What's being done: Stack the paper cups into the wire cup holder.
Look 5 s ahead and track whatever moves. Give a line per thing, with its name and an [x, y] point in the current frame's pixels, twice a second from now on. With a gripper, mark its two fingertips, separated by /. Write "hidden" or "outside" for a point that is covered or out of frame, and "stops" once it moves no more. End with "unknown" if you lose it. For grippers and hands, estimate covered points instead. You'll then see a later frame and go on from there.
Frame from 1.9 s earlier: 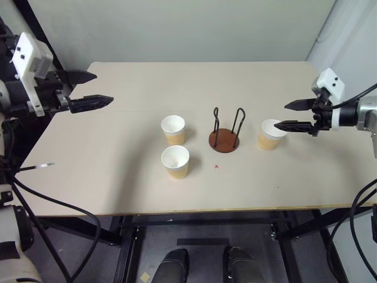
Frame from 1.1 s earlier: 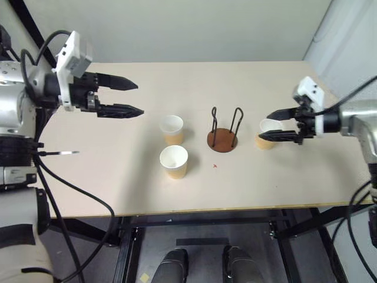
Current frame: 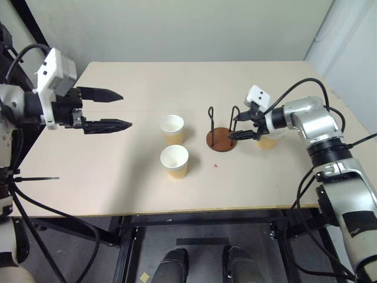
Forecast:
wire cup holder with wooden base: [223, 131] [219, 131] [221, 143] [223, 154] [225, 158] stops
paper cup with tan sleeve: [271, 134] [271, 134] [271, 134] [271, 134] [271, 134] [271, 134] [271, 134] [271, 127] [262, 100] [240, 115] [232, 130]
left gripper: [124, 98]/[133, 124] [123, 98]/[132, 124] [126, 107]/[132, 133] [128, 116]/[132, 142] [129, 118]/[134, 145] [131, 115]/[135, 142] [131, 115]/[136, 141] [130, 114]/[135, 141] [131, 112]/[137, 139] stops
right gripper: [233, 119]/[227, 137] [227, 126]/[226, 129] [231, 138]/[230, 141] [234, 150]/[234, 153] [251, 152]/[250, 168] [269, 135]/[267, 158] [272, 128]/[271, 151] [273, 128]/[271, 135] [269, 103]/[264, 112] [247, 119]/[245, 128] [239, 135]/[239, 142]

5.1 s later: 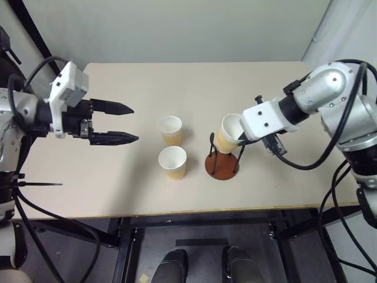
wire cup holder with wooden base: [225, 158] [225, 158] [225, 158] [226, 158] [227, 158] [227, 158] [228, 158] [231, 158] [235, 158] [241, 159] [241, 159]
paper cup with tan sleeve: [231, 133] [226, 153] [228, 153] [229, 153] [230, 153] [232, 153] [232, 152] [235, 153] [239, 153] [244, 154] [244, 154]
paper cup with tan sleeve: [174, 162] [174, 162] [174, 162] [176, 162] [177, 162] [177, 162] [177, 162] [189, 149] [222, 112] [241, 113] [248, 117]
paper cup with tan sleeve: [171, 130] [171, 130] [171, 130] [174, 130] [175, 130] [175, 130] [176, 129] [179, 129] [182, 129] [187, 129] [188, 129]
left gripper: [134, 112]/[140, 138] [135, 112]/[140, 138] [154, 137]/[149, 166] [166, 143]/[156, 170] [175, 147]/[159, 172] [178, 154]/[163, 175] [177, 165]/[169, 177] [184, 154]/[184, 160] [216, 110]/[218, 121] [238, 110]/[239, 120] [245, 114]/[247, 125]
right gripper: [238, 139]/[238, 145] [221, 127]/[232, 156] [236, 101]/[236, 130] [237, 107]/[235, 136] [238, 112]/[234, 142] [243, 110]/[237, 140] [252, 110]/[246, 137] [268, 112]/[262, 136] [281, 116]/[274, 137] [296, 124]/[288, 143] [307, 120]/[298, 143]

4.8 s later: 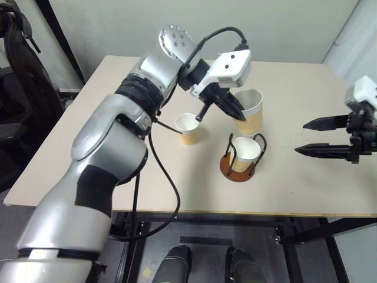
paper cup with tan sleeve: [248, 113] [249, 124] [248, 135] [245, 145] [243, 149] [243, 149] [243, 149] [243, 149] [243, 149] [244, 149] [246, 150]
paper cup with tan sleeve: [187, 129] [189, 129] [189, 129] [187, 129] [186, 129] [186, 129] [187, 127] [191, 117] [210, 100] [231, 101] [245, 111]
left gripper: [244, 110]/[246, 121] [247, 121]/[247, 132] [245, 134]/[245, 144] [236, 112]/[227, 135] [206, 109]/[193, 134] [192, 119]/[178, 141] [191, 124]/[183, 139] [189, 118]/[189, 126] [205, 100]/[207, 112] [227, 100]/[228, 113] [240, 109]/[241, 122]
right gripper: [303, 127]/[295, 149] [315, 109]/[303, 134] [314, 111]/[303, 135] [311, 106]/[300, 131] [293, 103]/[286, 129] [283, 100]/[279, 127] [286, 101]/[282, 127] [293, 102]/[288, 125] [303, 102]/[299, 125] [328, 86]/[321, 114] [343, 81]/[332, 111]

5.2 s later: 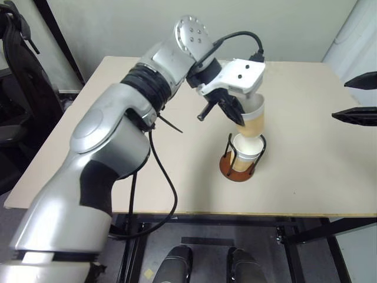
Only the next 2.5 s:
paper cup with tan sleeve: [249, 114] [252, 121] [248, 132] [248, 137] [248, 142] [246, 144]
left gripper: [244, 113]/[244, 126] [247, 119]/[247, 131] [244, 128]/[243, 140] [237, 106]/[236, 123] [229, 75]/[228, 101] [182, 48]/[188, 77]
right gripper: [344, 85]/[332, 115] [343, 85]/[330, 116] [342, 84]/[329, 114] [325, 85]/[315, 114] [305, 87]/[297, 114] [283, 91]/[279, 116]

